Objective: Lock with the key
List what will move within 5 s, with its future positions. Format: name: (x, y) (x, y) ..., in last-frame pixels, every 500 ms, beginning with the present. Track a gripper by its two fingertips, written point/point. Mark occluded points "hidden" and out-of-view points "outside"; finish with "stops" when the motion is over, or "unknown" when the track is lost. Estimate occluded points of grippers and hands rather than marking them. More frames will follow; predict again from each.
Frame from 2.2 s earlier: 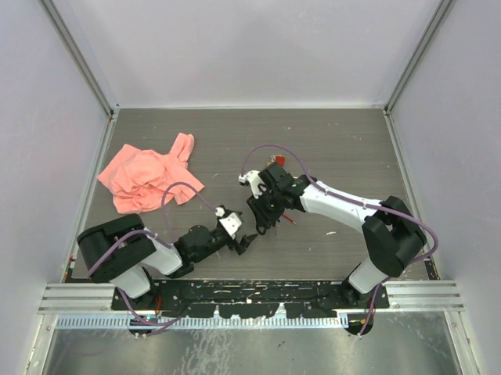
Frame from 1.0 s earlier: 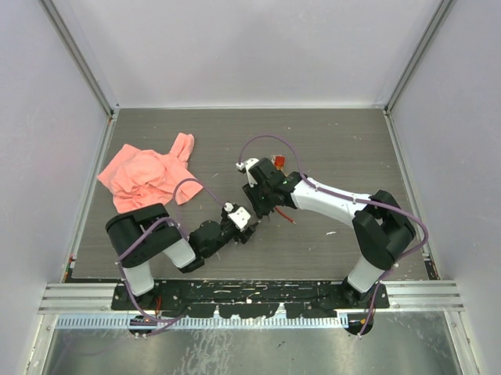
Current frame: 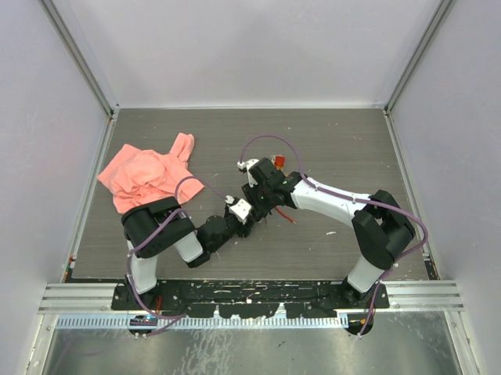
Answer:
black padlock with keys: (258, 213) (257, 213) (257, 213) (256, 211) (254, 209) (251, 206) (249, 207) (247, 208) stops
robot's left gripper: (247, 206)/(258, 216) (236, 208)/(253, 222) (241, 199)/(262, 217) (247, 199)/(263, 212) (249, 200)/(260, 209) (247, 197)/(258, 207) (235, 201)/(252, 215) (223, 210)/(238, 223) (216, 202)/(228, 211) (225, 215)/(241, 230) (233, 201)/(249, 213)
robot's right gripper: (254, 211)/(261, 207) (254, 210)/(261, 206) (252, 210)/(260, 206) (251, 209)/(258, 205) (249, 207)/(257, 203) (247, 206)/(254, 201) (243, 209)/(250, 204) stops

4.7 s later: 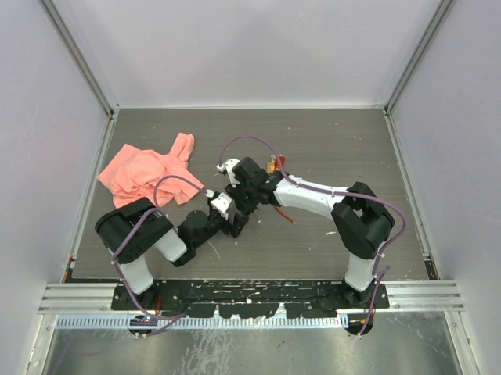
black padlock with keys: (245, 208) (244, 206) (244, 206) (244, 205) (243, 205) (239, 204) (234, 202) (231, 201) (231, 200) (237, 200) (245, 199)
robot's left gripper: (231, 203)/(248, 216) (233, 201)/(249, 212) (238, 203)/(251, 212) (239, 204)/(251, 212) (238, 202)/(249, 211) (232, 202)/(243, 211) (228, 201)/(239, 209) (227, 200)/(237, 208) (226, 200)/(236, 207) (233, 201)/(242, 209) (236, 202)/(245, 211)
robot's right gripper: (241, 209)/(247, 204) (241, 209)/(247, 204) (241, 210)/(247, 204) (242, 211)/(248, 206) (239, 211)/(245, 206) (233, 211)/(240, 206) (229, 210)/(235, 204) (227, 209)/(233, 204) (226, 208)/(232, 202) (234, 206)/(240, 200) (246, 204)/(252, 199)

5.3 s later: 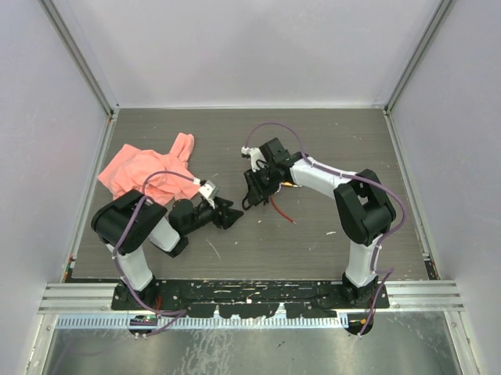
black padlock with keys: (251, 199) (263, 186) (259, 176) (256, 171) (256, 171) (256, 171) (257, 179) (255, 181) (253, 180) (253, 180) (252, 176)
robot's left gripper: (233, 202)/(243, 211) (216, 190)/(221, 189) (229, 174)/(233, 179) (236, 184)/(243, 188) (245, 178)/(250, 180) (251, 179)/(251, 179) (248, 182)/(249, 182) (245, 181)/(245, 182) (243, 181)/(243, 182) stops
robot's right gripper: (251, 202)/(257, 198) (262, 188)/(266, 185) (260, 176)/(261, 173) (260, 173)/(259, 169) (260, 175)/(259, 171) (260, 174)/(259, 170) (261, 177)/(258, 170) (263, 184)/(261, 168) (263, 186)/(260, 173) (261, 188)/(257, 174) (259, 183)/(256, 173)

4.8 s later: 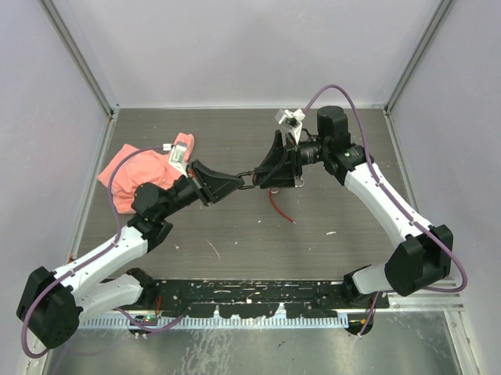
black padlock with keys: (252, 179) (251, 171) (249, 166) (248, 166) (246, 164) (246, 162) (244, 166) stops
robot's left gripper: (242, 178)/(242, 179) (240, 172)/(240, 172) (239, 168)/(239, 169) (237, 167)/(238, 167) (237, 165)/(237, 166) (237, 164)/(237, 164) (233, 161)/(237, 169) (226, 167)/(229, 172) (233, 171)/(233, 172) (233, 173)/(234, 174) (237, 172)/(238, 172)
robot's right gripper: (260, 185)/(256, 172) (257, 184)/(253, 174) (253, 175)/(250, 170) (252, 173)/(249, 169) (251, 170)/(248, 166) (249, 166)/(247, 163) (248, 170)/(246, 167) stops

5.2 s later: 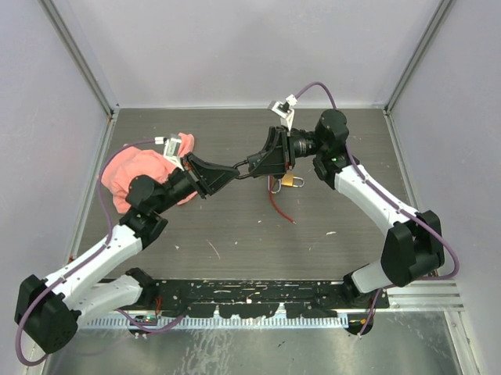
black padlock with keys: (248, 167) (255, 161) (260, 157) (264, 153) (263, 157) (257, 163) (254, 170) (250, 175) (242, 177) (235, 178) (231, 178)
robot's left gripper: (241, 171)/(241, 172) (253, 163)/(253, 163) (262, 158)/(262, 158) (267, 151)/(268, 152) (265, 154)/(266, 154) (255, 189)/(262, 203) (250, 195)/(252, 202) (248, 195)/(248, 199) (252, 192)/(253, 209) (243, 185)/(247, 216) (251, 185)/(254, 215)
robot's right gripper: (249, 174)/(246, 171) (253, 168)/(252, 165) (259, 166)/(256, 162) (261, 161)/(258, 158) (265, 163)/(263, 160) (259, 168)/(257, 165) (258, 176)/(254, 171) (256, 178)/(253, 173) (246, 172)/(243, 166) (238, 180)/(238, 172) (231, 184)/(230, 175)

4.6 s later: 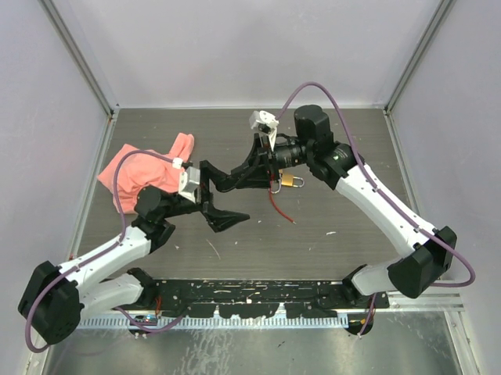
black padlock with keys: (233, 179) (230, 177) (232, 168) (229, 167) (227, 166) (226, 162) (225, 160) (225, 158) (224, 158) (223, 156) (224, 153)
robot's left gripper: (247, 184)/(249, 216) (251, 182)/(254, 212) (250, 180)/(254, 211) (253, 179)/(258, 210) (252, 176)/(259, 205) (255, 168)/(260, 200) (255, 166)/(263, 195) (256, 166)/(263, 195) (257, 167)/(262, 197) (248, 169)/(258, 194) (250, 169)/(259, 193)
robot's right gripper: (237, 184)/(236, 175) (230, 183)/(230, 174) (233, 174)/(232, 165) (227, 176)/(227, 166) (224, 178)/(224, 168) (221, 173)/(220, 163) (221, 171)/(220, 160) (221, 170)/(219, 159) (221, 169)/(219, 157) (218, 168)/(217, 157) (218, 165)/(217, 154)

